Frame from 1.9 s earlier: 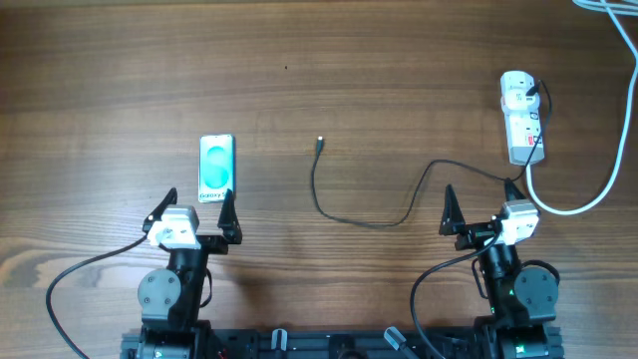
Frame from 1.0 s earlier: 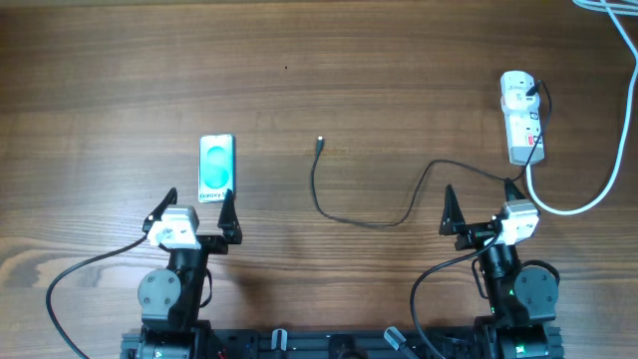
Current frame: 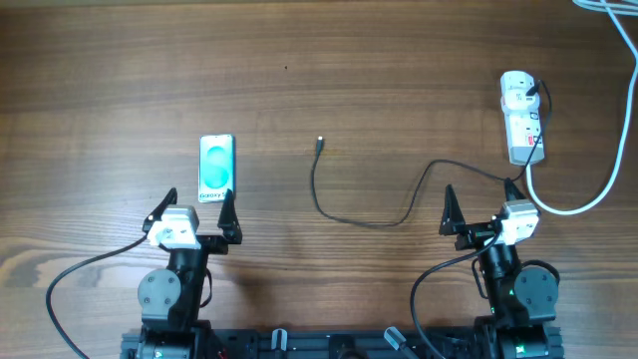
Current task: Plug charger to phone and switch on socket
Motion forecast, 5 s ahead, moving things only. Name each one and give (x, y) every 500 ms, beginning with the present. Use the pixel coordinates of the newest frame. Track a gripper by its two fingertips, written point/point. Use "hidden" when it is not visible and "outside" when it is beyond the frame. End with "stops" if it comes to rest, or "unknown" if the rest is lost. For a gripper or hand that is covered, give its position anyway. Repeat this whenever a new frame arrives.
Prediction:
robot's left gripper: (176, 189)/(228, 191) (176, 189)/(228, 191) (176, 189)/(228, 191) (176, 189)/(228, 191) (176, 189)/(228, 191) (177, 189)/(229, 190) (171, 152)/(228, 155) (170, 120)/(229, 121) (186, 127)/(239, 122) (194, 145)/(241, 134) (192, 150)/(238, 138)
robot's right gripper: (450, 187)/(504, 180) (450, 187)/(504, 180) (450, 187)/(504, 180) (450, 187)/(504, 180) (449, 186)/(504, 178) (454, 171)/(511, 162) (464, 152)/(527, 144) (469, 126)/(533, 119) (442, 136)/(498, 129) (440, 146)/(495, 140) (435, 145)/(487, 141)

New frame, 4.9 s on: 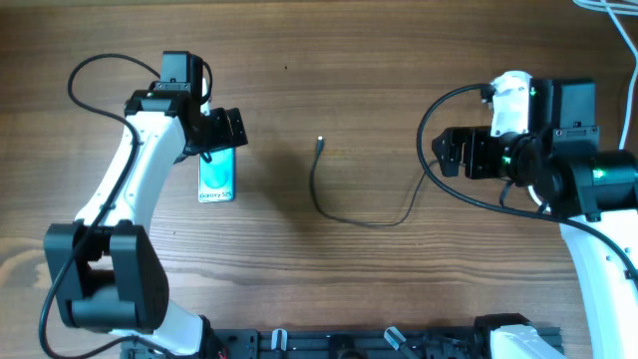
turquoise-screen smartphone: (216, 169) (216, 169) (216, 169) (216, 169) (215, 169) (215, 168) (218, 168) (224, 168) (233, 163) (266, 144) (291, 127)
robot's left gripper: (194, 149)/(239, 137) (197, 159)/(240, 147) (196, 167)/(238, 158) (199, 168)/(237, 162) (200, 169)/(237, 165) (202, 169)/(238, 167) (205, 167)/(236, 165) (211, 166)/(241, 161) (220, 161)/(249, 150) (251, 152)/(274, 133) (288, 136)/(298, 106)
robot's right gripper: (435, 145)/(488, 140) (435, 145)/(487, 141) (435, 147)/(487, 143) (432, 147)/(483, 144) (431, 147)/(483, 144) (430, 146)/(481, 143) (430, 146)/(481, 143) (430, 144)/(481, 141) (429, 143)/(480, 141) (425, 138)/(474, 139) (425, 139)/(474, 140)

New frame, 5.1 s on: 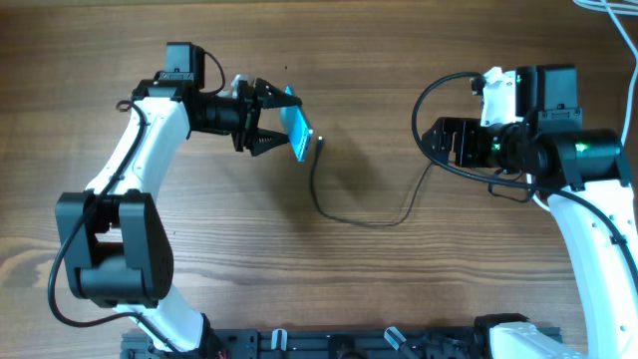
turquoise-screen smartphone: (296, 124) (297, 120) (298, 121) (298, 121) (297, 121) (300, 128) (301, 130) (301, 130) (299, 129) (341, 113) (382, 107)
robot's left gripper: (291, 136)/(299, 104) (294, 133)/(297, 97) (296, 132)/(297, 96) (296, 132)/(297, 96) (294, 133)/(296, 98) (294, 142)/(301, 109) (296, 142)/(303, 109) (296, 142)/(303, 109) (296, 141)/(303, 108) (294, 144)/(307, 96) (305, 119)/(315, 89)
robot's right gripper: (425, 139)/(474, 140) (425, 141)/(474, 142) (425, 141)/(474, 142) (425, 141)/(474, 142) (420, 138)/(467, 139) (355, 127)/(392, 124) (297, 132)/(321, 133) (297, 131)/(309, 132) (304, 131)/(306, 131) (321, 121)/(323, 121) (395, 100)/(396, 100)

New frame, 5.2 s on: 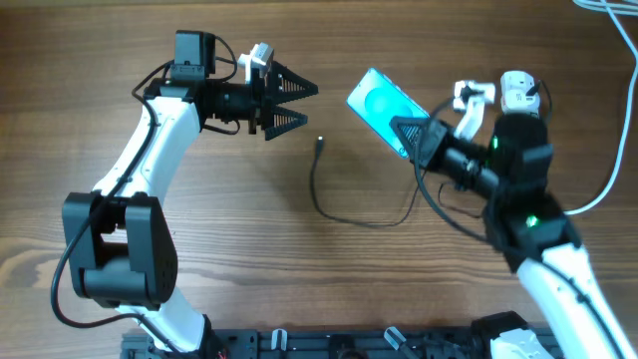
turquoise-screen smartphone: (389, 113) (350, 112) (343, 91) (342, 87) (345, 84) (338, 87) (304, 103) (278, 126) (275, 141) (282, 148) (286, 150)
robot's left gripper: (307, 118)/(315, 90) (315, 118)/(325, 93) (339, 93)/(352, 66) (345, 78)/(352, 61) (348, 70)/(348, 69) (347, 71)/(347, 71) (307, 97)/(308, 96) (284, 109)/(284, 108) (285, 129)/(285, 129) (293, 132)/(293, 132) (302, 137)/(302, 137)
robot's right gripper: (394, 122)/(395, 122) (353, 122)/(353, 123) (344, 95)/(344, 96) (345, 97)/(344, 98) (346, 92)/(345, 93) (343, 89)/(340, 104) (355, 108)/(363, 132) (344, 161)/(369, 169) (395, 159)/(423, 165) (392, 159)/(418, 160) (381, 162)/(406, 163)

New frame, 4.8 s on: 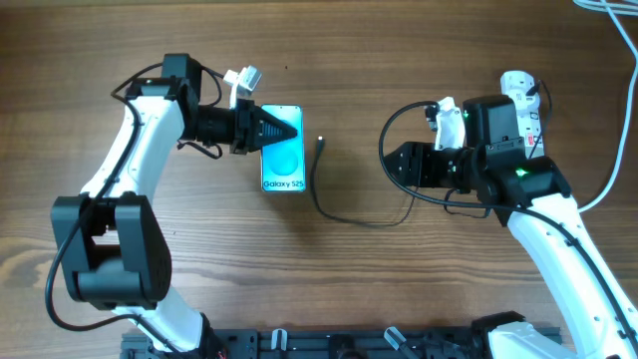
turquoise-screen smartphone: (283, 149) (291, 152) (291, 152) (291, 152) (294, 147) (294, 146) (282, 138) (225, 116) (198, 111) stops
robot's left gripper: (295, 133)/(295, 133) (303, 137)/(303, 137) (303, 137)/(303, 137) (303, 136)/(303, 136) (305, 130)/(306, 130) (306, 129)/(306, 129) (304, 119)/(304, 119) (227, 90)/(227, 90) (202, 94)/(202, 94) stops
robot's right gripper: (386, 162)/(411, 162) (377, 163)/(400, 163) (376, 164)/(399, 164) (373, 165)/(395, 165) (370, 165)/(390, 165) (367, 163)/(386, 161) (366, 149)/(378, 149) (327, 124)/(340, 125) (317, 137)/(331, 138) (313, 144)/(326, 144) (330, 148)/(330, 148)

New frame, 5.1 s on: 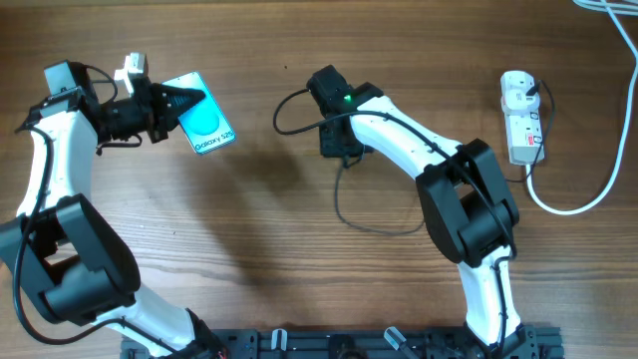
turquoise-screen smartphone: (198, 113) (200, 114) (200, 117) (207, 118) (242, 122) (277, 111) (299, 97) (299, 96) (305, 99) stops
black charging cable: (432, 190) (431, 190) (430, 194) (429, 193) (437, 188) (427, 203) (412, 212) (405, 206) (402, 202) stops
robot's left gripper: (203, 96)/(203, 96) (203, 97)/(203, 97) (204, 101)/(204, 100) (204, 101)/(204, 101) (250, 107)/(251, 106) (310, 108)/(310, 108) (310, 81)/(310, 80) (310, 79)/(310, 79) (317, 82)/(317, 82) stops
robot's right gripper: (344, 148)/(344, 148) (341, 149)/(341, 149) (336, 163)/(342, 163) (327, 162)/(327, 162) (357, 134)/(358, 133) (372, 191)/(372, 191) (320, 191)/(320, 191) (311, 180)/(311, 180) (306, 175)/(306, 175) (307, 173)/(307, 173) (307, 169)/(307, 169)

